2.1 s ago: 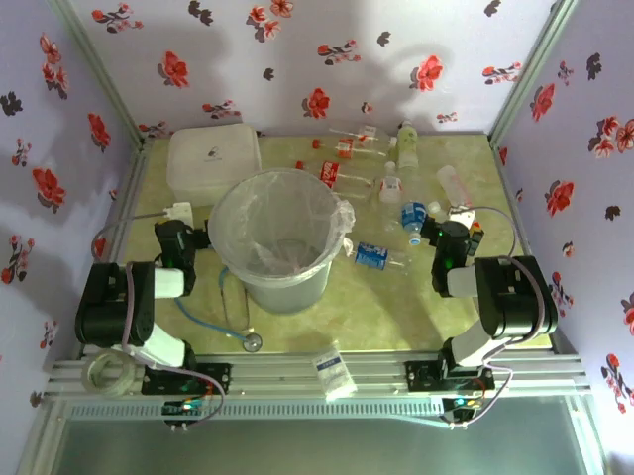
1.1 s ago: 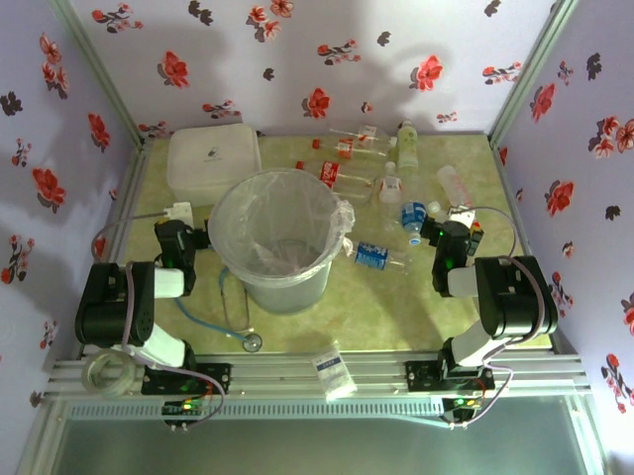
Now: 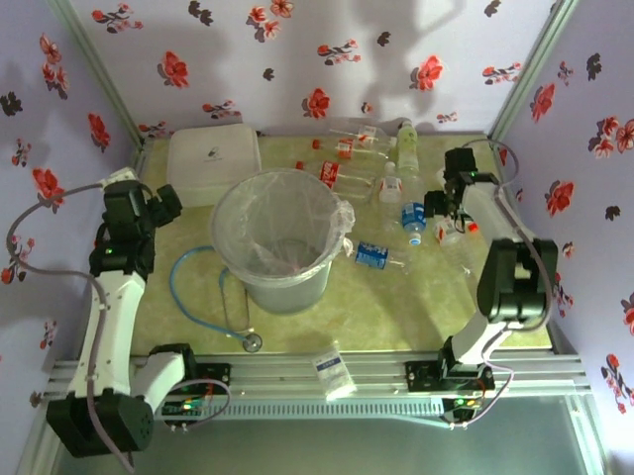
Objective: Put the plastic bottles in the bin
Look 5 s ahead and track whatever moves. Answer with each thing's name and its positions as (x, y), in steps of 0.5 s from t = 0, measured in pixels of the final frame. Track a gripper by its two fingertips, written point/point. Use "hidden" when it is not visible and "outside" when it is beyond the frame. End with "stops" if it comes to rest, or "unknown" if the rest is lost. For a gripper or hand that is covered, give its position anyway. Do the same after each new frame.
clear ribbed bottle with red and white label: (451, 240) (451, 240) (444, 220) (437, 199) (414, 186) (331, 203) (282, 222) (283, 242) (280, 259) stops
robot's left gripper: (122, 210)/(157, 192) (175, 198)/(202, 190) (194, 216)/(222, 209) (198, 215)/(225, 209) (208, 213)/(235, 208) (213, 209)/(238, 204) (205, 205)/(227, 200) (203, 207)/(223, 202) stops
robot's right gripper: (437, 204)/(468, 210) (433, 217)/(461, 220) (436, 219)/(454, 221) (449, 204)/(464, 206) (398, 140)/(412, 142) (296, 133)/(309, 129) (259, 199)/(272, 194) (263, 225)/(275, 220) (259, 237)/(286, 227) (312, 178)/(349, 165) (414, 192)/(452, 191)

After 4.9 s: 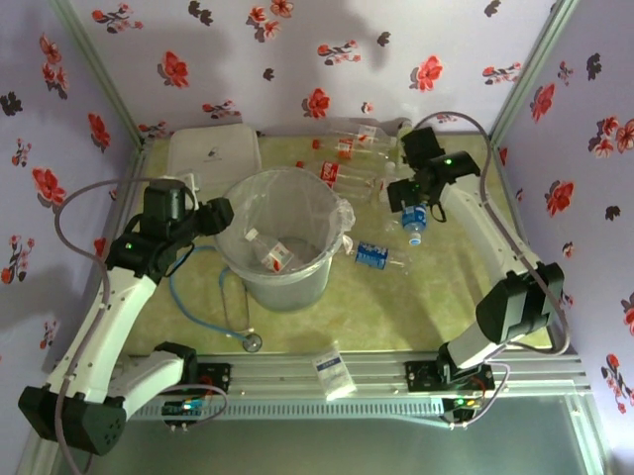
frosted bottle with red cap: hidden (458, 197) (457, 197) (462, 190) (439, 153) (363, 140) (295, 182) (280, 228) (280, 250) (278, 262) (278, 261)
robot's left gripper: (202, 210)/(221, 204) (202, 211)/(223, 205) (201, 212)/(222, 206) (201, 213)/(222, 207) (203, 212)/(224, 206) (209, 206)/(229, 200) (211, 203)/(231, 197) (215, 198)/(234, 193) stops
robot's right gripper: (399, 191)/(437, 187) (452, 201)/(483, 209) (448, 193)/(471, 200) (456, 191)/(471, 196) (449, 155)/(462, 164) (349, 129)/(360, 137) (280, 183)/(296, 180) (269, 232)/(286, 224) (265, 243)/(298, 231) (261, 216)/(295, 204) (363, 159)/(400, 163)

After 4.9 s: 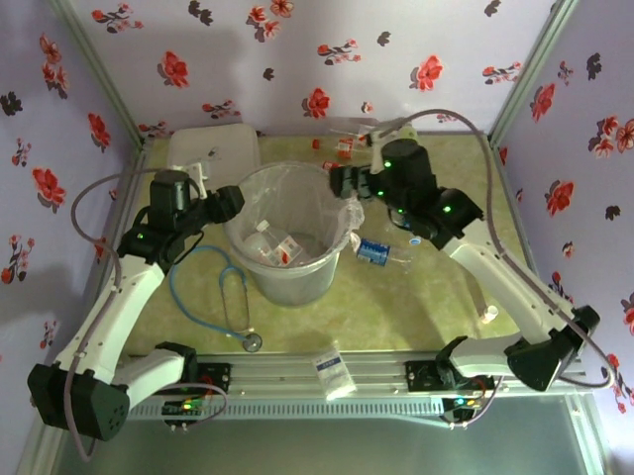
Pepsi bottle with blue cap: (375, 252) (375, 252) (375, 249) (375, 246) (375, 247) (385, 220) (392, 179) (328, 186) (290, 208) (289, 233) (288, 238)
robot's right gripper: (334, 160)/(373, 158) (384, 203)/(414, 208) (363, 248)/(392, 241) (361, 248)/(380, 244) (362, 245)/(377, 245) (375, 217)/(391, 217) (394, 166)/(412, 166) (312, 159)/(330, 154) (277, 209)/(293, 202) (274, 239)/(294, 234) (268, 229)/(299, 222)

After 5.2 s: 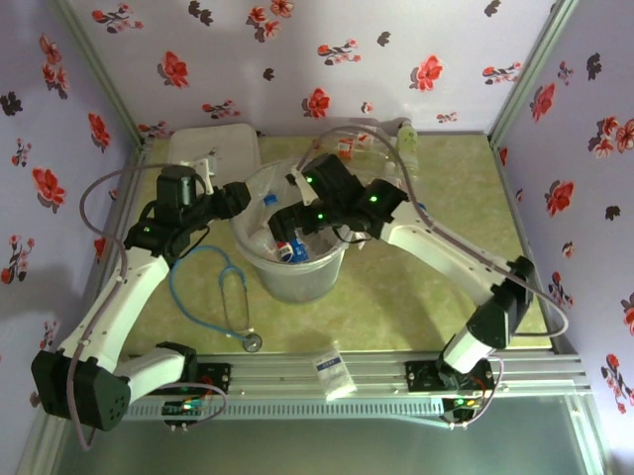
water bottle with blue label: (413, 209) (413, 209) (413, 209) (413, 209) (413, 209) (418, 209) (422, 193) (397, 157) (369, 183) (340, 209) (318, 230)
robot's right gripper: (270, 216)/(305, 205) (347, 170)/(386, 170) (412, 188)/(445, 203) (413, 206)/(442, 222) (408, 191)/(432, 207) (410, 202)/(425, 213) (424, 185)/(439, 195) (366, 136)/(381, 142) (280, 180)/(298, 179) (288, 209)/(312, 205) (284, 206)/(319, 199)

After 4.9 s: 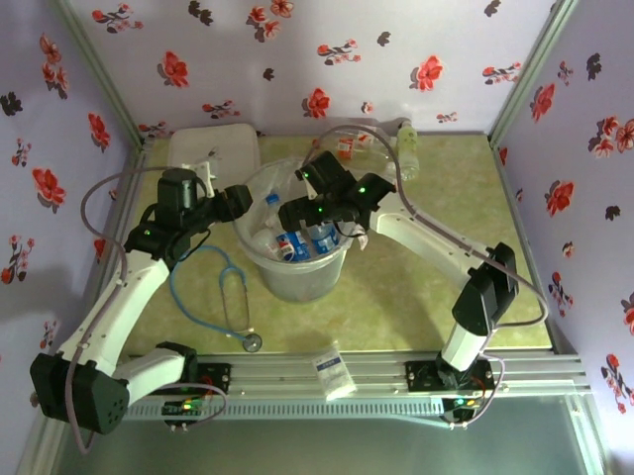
clear bottle with white cap and white label: (383, 195) (383, 195) (383, 195) (383, 195) (386, 195) (395, 196) (397, 195) (402, 160) (371, 134) (320, 172) (301, 192)
bottle with pale green label: (407, 149) (407, 149) (407, 149) (407, 149) (408, 149) (414, 150) (419, 150) (419, 150) hidden (420, 150) (420, 150)
robot's right gripper: (284, 208)/(319, 201) (292, 185)/(330, 179) (376, 142)/(414, 152) (395, 175)/(428, 190) (377, 185)/(402, 201) (381, 192)/(399, 207) (385, 194)/(399, 205) (389, 161)/(404, 171) (356, 133)/(376, 136) (287, 176)/(307, 172) (288, 208)/(313, 203)

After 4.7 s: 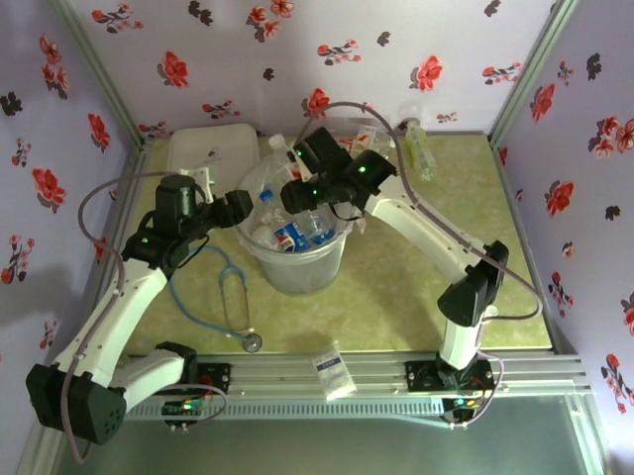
clear bottle with white cap and white label: (299, 187) (302, 195) (304, 203) (306, 210) stops
bottle with pale green label: (420, 150) (420, 150) (420, 150) (420, 150) (420, 150) (420, 150) (420, 151) (419, 151) (419, 161) (415, 199) (412, 210)
robot's right gripper: (285, 190)/(306, 185) (286, 212)/(316, 206) (283, 205)/(317, 198) (282, 194)/(306, 189) (286, 172)/(320, 166) (392, 130)/(432, 137) (415, 154)/(443, 165) (420, 157)/(441, 167) (420, 169)/(436, 177) (411, 218)/(433, 230) (403, 197)/(433, 210)

